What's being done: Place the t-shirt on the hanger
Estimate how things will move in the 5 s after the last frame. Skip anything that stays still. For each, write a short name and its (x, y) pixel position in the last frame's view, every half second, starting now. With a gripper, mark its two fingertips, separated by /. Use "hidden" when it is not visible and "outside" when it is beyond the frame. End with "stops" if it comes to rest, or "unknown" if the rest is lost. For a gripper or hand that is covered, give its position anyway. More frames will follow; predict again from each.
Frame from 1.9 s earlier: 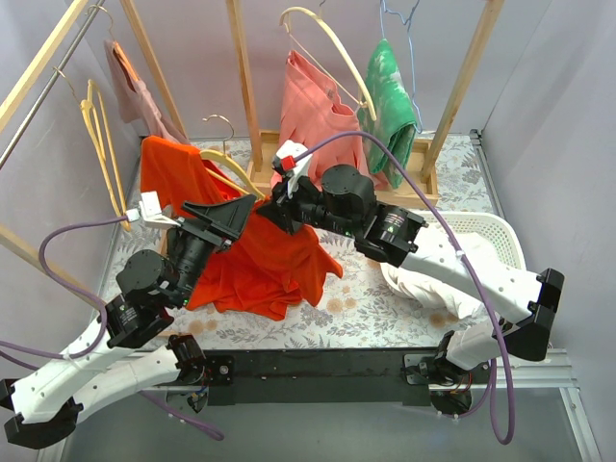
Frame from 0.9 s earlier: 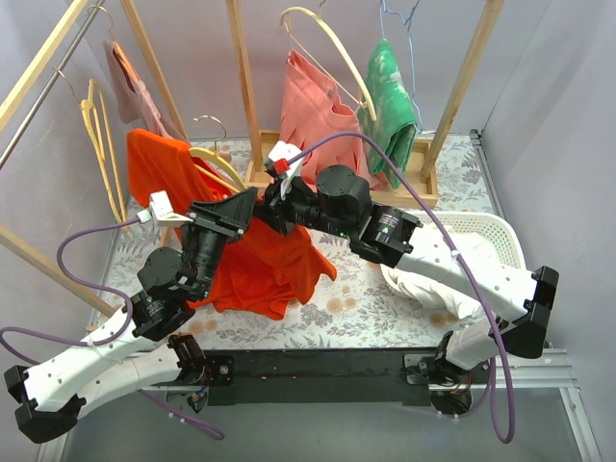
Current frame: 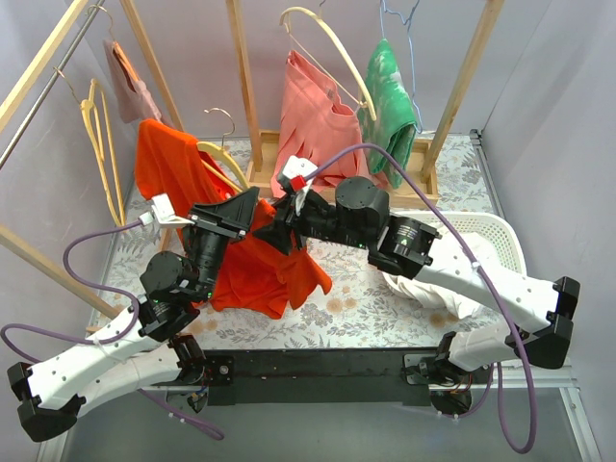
orange t-shirt: (222, 228) (216, 225) (207, 216) (202, 211) (200, 211) (198, 211) (201, 213) (202, 213) (201, 211) (197, 204) (187, 192)
yellow hanger: (208, 156) (202, 150) (194, 136) (186, 128) (182, 129) (173, 138) (175, 141) (174, 140) (170, 136) (162, 120) (148, 98)
yellow hanger: (99, 150) (98, 150) (98, 150) (99, 150) (98, 151) (85, 160) (89, 157) (88, 152) (85, 146) (85, 142) (85, 140)
robot's left gripper: (249, 190)/(254, 185) (238, 187)/(243, 181) (225, 168)/(230, 162) (222, 165)/(227, 159) (221, 165)/(226, 159) (224, 171)/(229, 162) (241, 175)/(245, 166) (243, 174)/(245, 171) (238, 166)/(240, 164) (229, 144)/(230, 141) (210, 120)/(210, 117)
robot's right gripper: (251, 232)/(261, 214) (261, 239)/(271, 219) (261, 241)/(271, 222) (249, 219)/(262, 198) (239, 205)/(242, 200) (244, 201)/(244, 201) (246, 201)/(246, 201) (247, 200)/(247, 200) (244, 201)/(249, 193) (249, 200)/(258, 185) (259, 207)/(269, 192)

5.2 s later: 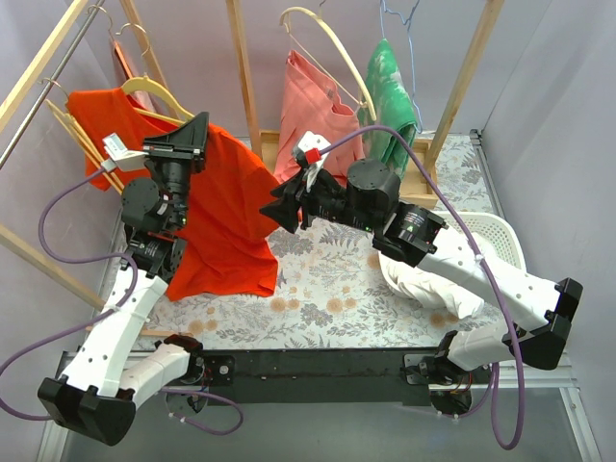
orange t-shirt: (184, 190) (179, 189) (177, 189) (176, 188) (172, 189) (169, 190) stops
yellow hanger: (141, 94) (125, 94) (120, 94) (120, 93) (113, 94) (106, 94) (104, 94) (103, 96) (102, 100) stops
yellow hanger: (83, 139) (88, 143) (93, 139) (93, 135) (93, 133) stops
robot's left gripper: (204, 115)/(203, 112) (188, 109)/(186, 106) (180, 109)/(179, 106) (180, 107)/(180, 104) (170, 103)/(169, 100) (164, 101)/(163, 98) (162, 101)/(161, 98) (160, 102)/(159, 99) (159, 107)/(158, 104) stops
robot's right gripper: (259, 208)/(269, 192) (262, 208)/(272, 193) (262, 212)/(272, 197) (260, 216)/(269, 201) (257, 215)/(267, 200) (257, 214)/(266, 200) (257, 214)/(266, 201) (257, 217)/(266, 203) stops

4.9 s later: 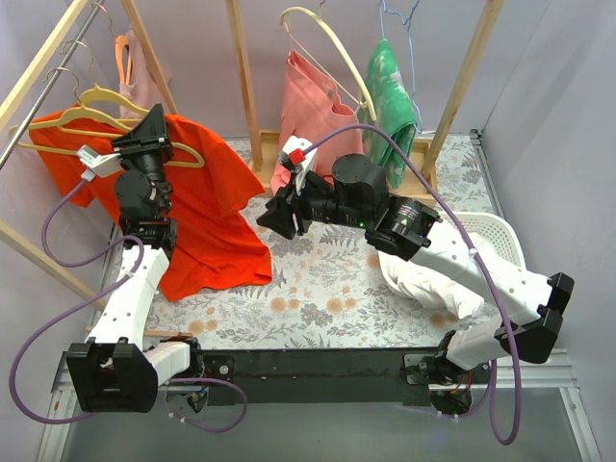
yellow hanger: (101, 102) (100, 106) (100, 111) (100, 112) (98, 114) stops
yellow hanger: (92, 128) (91, 129) (91, 132) (91, 133) (92, 137) stops
robot's left gripper: (157, 109)/(155, 105) (157, 112)/(152, 99) (159, 120)/(151, 96) (164, 125)/(156, 94) (161, 122)/(153, 86) (157, 127)/(149, 89) (153, 135)/(146, 96) (156, 136)/(153, 99) (165, 137)/(173, 105) (194, 127)/(209, 106) (293, 158)/(321, 153)
robot's right gripper: (256, 220)/(264, 206) (256, 220)/(264, 207) (255, 220)/(263, 207) (228, 193)/(238, 175) (213, 160)/(222, 144) (207, 136)/(209, 134) (208, 128)/(209, 127) (209, 126)/(210, 123) (212, 138)/(218, 129) (229, 145)/(238, 129) (308, 207)/(324, 195)

